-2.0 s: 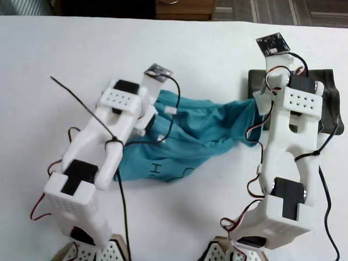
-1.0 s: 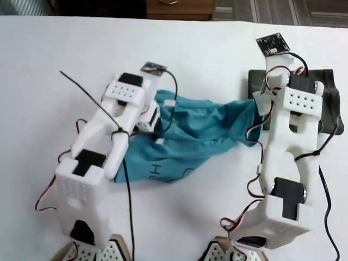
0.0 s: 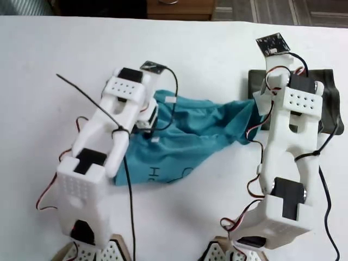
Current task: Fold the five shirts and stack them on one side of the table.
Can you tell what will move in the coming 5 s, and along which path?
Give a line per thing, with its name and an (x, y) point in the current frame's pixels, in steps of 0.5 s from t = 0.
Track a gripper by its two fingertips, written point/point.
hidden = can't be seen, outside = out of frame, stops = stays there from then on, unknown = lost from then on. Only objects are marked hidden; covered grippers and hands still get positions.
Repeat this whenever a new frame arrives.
teal shirt: (176, 136) (173, 136) (165, 123) (159, 117) (156, 126) (153, 140) (163, 136) (165, 134) stops
left gripper: (137, 135)/(148, 138) (130, 132)/(136, 133) (105, 112)/(109, 113) (75, 106)/(80, 107) (72, 126)/(79, 130) (84, 153)/(94, 163) (109, 178)/(120, 185) (109, 188)/(120, 197) (110, 189)/(121, 199) (113, 190)/(124, 200) (109, 176)/(119, 183)
right gripper: (264, 111)/(269, 112) (265, 109)/(269, 110) (257, 71)/(262, 71) (250, 59)/(256, 59) (241, 92)/(246, 92) (226, 131)/(231, 130) (238, 111)/(243, 111) (243, 99)/(248, 99) (245, 95)/(250, 95) (245, 95)/(250, 95) (240, 94)/(245, 94)

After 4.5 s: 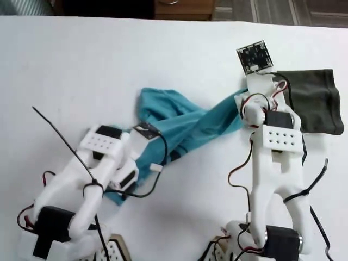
teal shirt: (165, 133) (164, 132) (163, 131) (162, 130) (163, 125) (164, 119) (165, 114) (170, 137) (175, 160) (180, 183) (164, 122)
left gripper: (113, 190)/(124, 200) (109, 176)/(119, 183) (106, 162)/(113, 166) (103, 148)/(108, 149) (72, 129)/(78, 130) (42, 109)/(47, 110) (11, 90)/(16, 91) (12, 103)/(19, 107) (14, 116)/(21, 123) (16, 129)/(24, 139) (42, 80)/(48, 83)
right gripper: (245, 95)/(250, 95) (240, 94)/(245, 94) (236, 93)/(241, 93) (232, 92)/(237, 92) (254, 80)/(259, 77) (276, 69)/(281, 62) (298, 57)/(303, 46) (310, 94)/(317, 86) (321, 132)/(331, 126) (333, 170)/(345, 166) (284, 52)/(292, 50)

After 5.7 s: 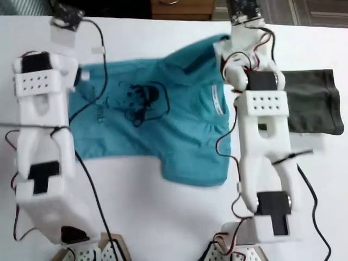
teal shirt: (152, 114) (155, 125) (155, 126) (155, 128) (156, 130) (153, 132) stops
left gripper: (70, 85)/(74, 87) (83, 114)/(87, 114) (78, 124)/(82, 125) (76, 136)/(80, 138) (78, 153)/(83, 154) (68, 150)/(72, 152) (71, 153)/(78, 156) (69, 146)/(89, 152) (69, 127)/(89, 130) (81, 130)/(96, 133) (80, 121)/(87, 122)
right gripper: (226, 40)/(232, 40) (215, 82)/(220, 82) (217, 95)/(222, 95) (220, 113)/(224, 113) (220, 139)/(224, 139) (221, 144)/(226, 144) (218, 157)/(224, 156) (220, 149)/(231, 146) (215, 149)/(228, 144) (201, 156)/(213, 151) (208, 125)/(220, 122)

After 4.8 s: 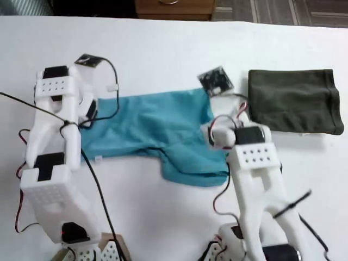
left gripper: (81, 128)/(89, 129) (79, 111)/(85, 111) (66, 111)/(71, 111) (65, 112)/(70, 111) (63, 105)/(69, 105) (65, 123)/(72, 124) (74, 140)/(80, 140) (77, 144)/(82, 144) stops
right gripper: (210, 137)/(222, 134) (205, 107)/(217, 103) (203, 102)/(213, 100) (208, 98)/(218, 97) (205, 98)/(216, 96) (182, 115)/(194, 110) (176, 160)/(186, 154) (177, 174)/(186, 167) (179, 178)/(187, 172) (186, 170)/(192, 166) (182, 170)/(187, 167)

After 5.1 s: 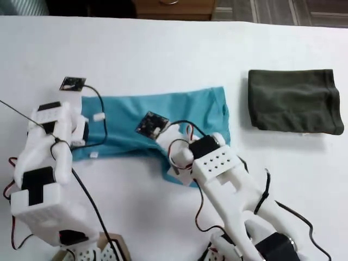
teal shirt: (153, 132) (153, 133) (153, 133) (153, 133) (153, 132) (152, 129) (149, 125) (146, 123) stops
right gripper: (180, 171)/(185, 167) (184, 180)/(190, 176) (188, 187)/(196, 181) (193, 187)/(202, 181) (195, 181)/(201, 178) (196, 160)/(201, 158) (190, 132)/(195, 130) (195, 107)/(200, 105) (193, 110)/(203, 107) (176, 126)/(188, 120) (165, 130)/(177, 124)

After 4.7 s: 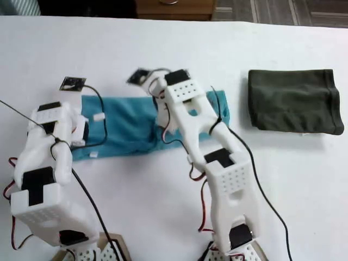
left gripper: (77, 145)/(83, 145) (77, 145)/(83, 145) (77, 145)/(83, 145) (77, 145)/(83, 145) (77, 145)/(83, 145) (77, 145)/(83, 145) (77, 145)/(83, 145) (65, 144)/(71, 144) (57, 145)/(72, 145) (54, 135)/(72, 135) (54, 129)/(72, 128)
right gripper: (167, 130)/(180, 125) (164, 129)/(176, 123) (160, 128)/(171, 122) (156, 127)/(167, 121) (193, 135)/(203, 132) (219, 147)/(227, 146) (236, 162)/(243, 163) (236, 169)/(242, 170) (233, 170)/(239, 171) stops

